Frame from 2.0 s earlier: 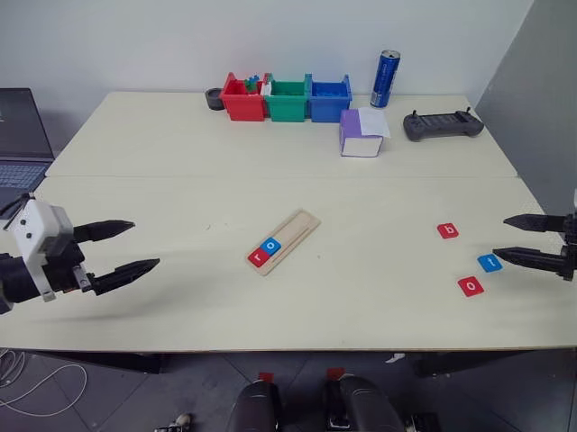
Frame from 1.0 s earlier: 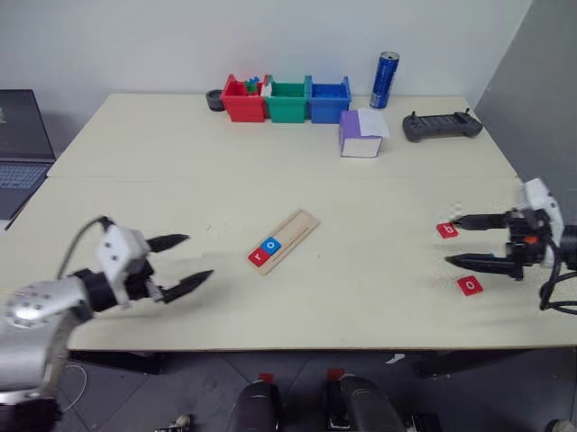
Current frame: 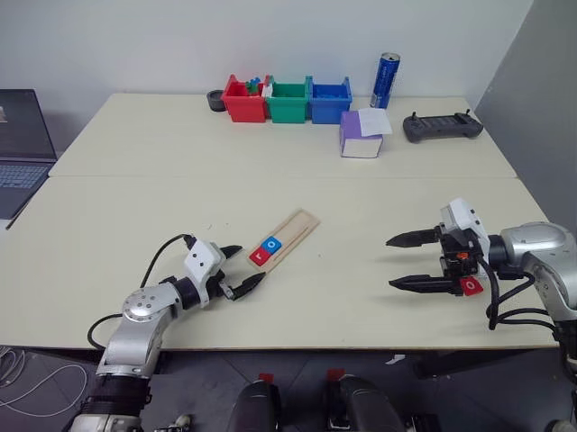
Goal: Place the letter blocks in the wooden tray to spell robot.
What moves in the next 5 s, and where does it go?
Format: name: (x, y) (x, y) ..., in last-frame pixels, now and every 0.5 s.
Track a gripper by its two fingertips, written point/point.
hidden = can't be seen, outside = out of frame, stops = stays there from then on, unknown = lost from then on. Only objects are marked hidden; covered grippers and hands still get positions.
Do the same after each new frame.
wooden tray: (283, 242) (279, 234) (274, 231) (274, 225) (275, 225) (278, 224) (280, 222) (318, 258) (342, 278) stops
red letter r block: (259, 257) (262, 254) (259, 251) (259, 243) (259, 243) (261, 241) (263, 239) (289, 266) (307, 275) stops
blue letter o block: (270, 246) (270, 240) (265, 238) (266, 231) (267, 231) (269, 228) (272, 226) (306, 259) (328, 274) stops
left gripper: (243, 247)/(266, 273) (250, 241)/(274, 267) (244, 242)/(272, 263) (236, 244)/(269, 258) (238, 247)/(273, 260) (245, 240)/(278, 252) (252, 232)/(282, 243) (288, 254)/(303, 281) (312, 263)/(315, 296) stops
right gripper: (386, 243)/(389, 283) (385, 244)/(387, 284) (382, 248)/(384, 287) (379, 248)/(380, 287) (379, 248)/(380, 287) (378, 247)/(379, 286) (378, 246)/(379, 284) (396, 252)/(394, 293) (418, 272)/(414, 314) (419, 279)/(412, 320) (415, 278)/(408, 319)

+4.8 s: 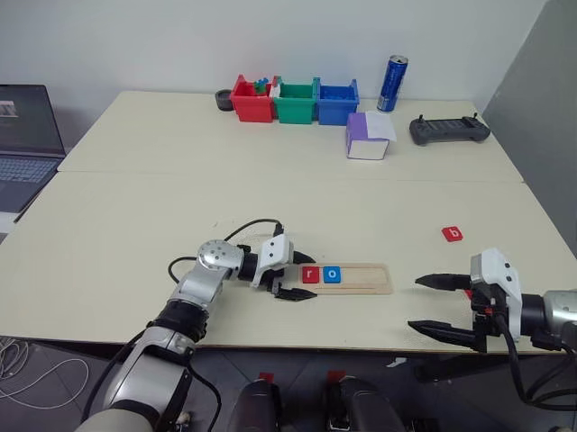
red letter b block: (452, 234) (452, 234) (452, 234) (452, 234) (451, 234) (450, 233) (449, 232) (446, 231) (436, 229) (427, 248) (421, 270)
left gripper: (316, 261)/(317, 295) (313, 260)/(312, 297) (289, 253)/(288, 291) (251, 241)/(250, 280) (232, 239)/(230, 280) (227, 239)/(224, 282) (225, 237)/(222, 281) (230, 237)/(228, 283) (231, 244)/(228, 289) stops
right gripper: (415, 281)/(408, 322) (415, 275)/(408, 315) (452, 266)/(439, 303) (514, 256)/(493, 288) (529, 248)/(502, 273) (503, 232)/(471, 244) (471, 225)/(441, 235) (458, 228)/(434, 234) (444, 230)/(426, 234) (434, 250)/(418, 253) (430, 270)/(412, 275)

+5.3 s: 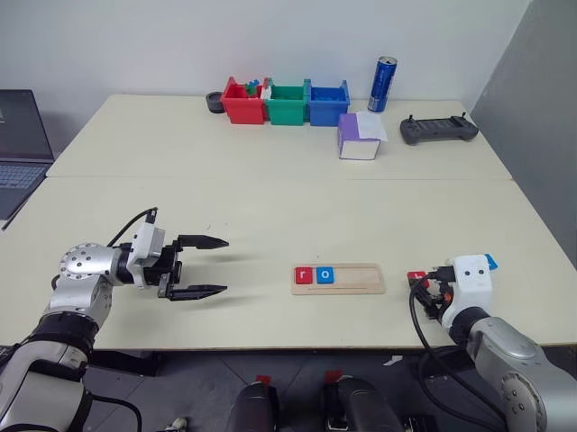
red letter b block: (417, 279) (417, 279) (417, 279) (411, 277) (382, 264) (356, 271) (347, 273) (343, 275) (339, 274) stops
left gripper: (229, 244)/(227, 287) (229, 244)/(227, 287) (227, 243)/(225, 289) (225, 245)/(222, 292) (227, 246)/(223, 293) stops
right gripper: (427, 278)/(409, 283) (458, 247)/(431, 271) (430, 261)/(432, 299) (412, 261)/(415, 292) (384, 254)/(386, 276) (359, 262)/(360, 281) (351, 263)/(351, 283) (346, 264)/(346, 284) (341, 263)/(341, 284) stops

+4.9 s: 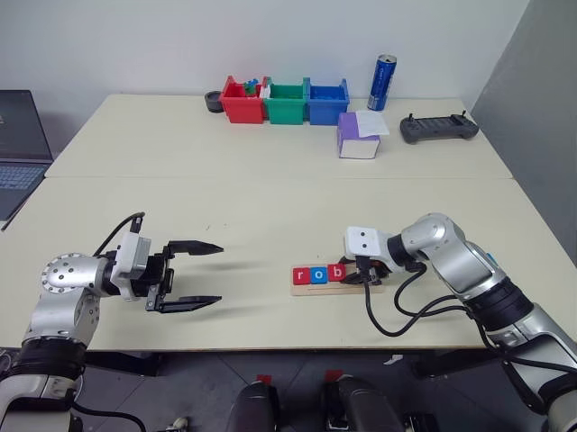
wooden tray: (337, 280) (338, 283) (339, 291) (339, 292) (339, 291) (340, 289) (340, 287) (340, 287) stops
red letter b block: (336, 273) (338, 277) (340, 284) (340, 284) (340, 284) (340, 282) (341, 280) (341, 280) (341, 280) (342, 282) (345, 284)
right gripper: (339, 262)/(340, 282) (338, 262)/(341, 287) (347, 261)/(351, 299) (362, 274)/(365, 298) (360, 282)/(361, 285) (353, 271)/(354, 275) (345, 260)/(346, 264) (342, 262)/(343, 266) (340, 265)/(341, 268) (358, 257)/(357, 263) (406, 231)/(399, 244)

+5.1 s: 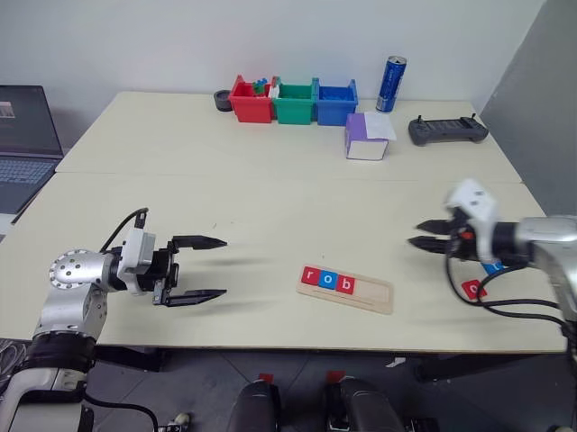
red letter o block: (473, 289) (467, 285) (467, 285) (441, 266) (412, 248) (402, 254) (400, 253) (397, 253) (395, 255) (390, 254) (386, 254)
left gripper: (227, 244)/(226, 291) (246, 236)/(244, 280) (252, 238)/(250, 281) (253, 236)/(251, 279) (252, 236)/(250, 278) (250, 235)/(247, 278) (246, 236)/(243, 280) (241, 240)/(237, 286) (235, 245)/(231, 291) (233, 245)/(229, 291) (230, 245)/(227, 291)
right gripper: (416, 226)/(408, 240) (511, 247)/(474, 258) (489, 276)/(456, 285) (454, 262)/(430, 269) (421, 247)/(403, 252) (419, 245)/(399, 260) (417, 238)/(408, 269) (402, 245)/(404, 272) (403, 248)/(407, 270) (396, 247)/(399, 268) (389, 246)/(390, 265)

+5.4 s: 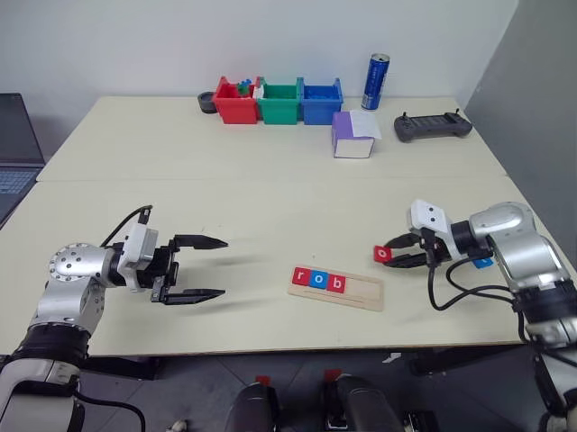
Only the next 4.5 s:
red letter o block: (382, 254) (371, 257) (364, 271) (357, 285) stops
left gripper: (228, 245)/(225, 292) (232, 247)/(228, 294) (233, 252)/(230, 298) (234, 257)/(231, 303) (233, 256)/(230, 303) (233, 255)/(230, 302) (233, 253)/(230, 299) (236, 249)/(234, 294) (247, 247)/(244, 291) (246, 247)/(243, 291)
right gripper: (384, 246)/(384, 264) (375, 249)/(371, 268) (369, 262)/(364, 281) (362, 276)/(357, 295) (360, 274)/(355, 294) (357, 274)/(352, 296) (359, 268)/(350, 302) (484, 211)/(446, 224) (528, 245)/(495, 249) (505, 255)/(475, 261)

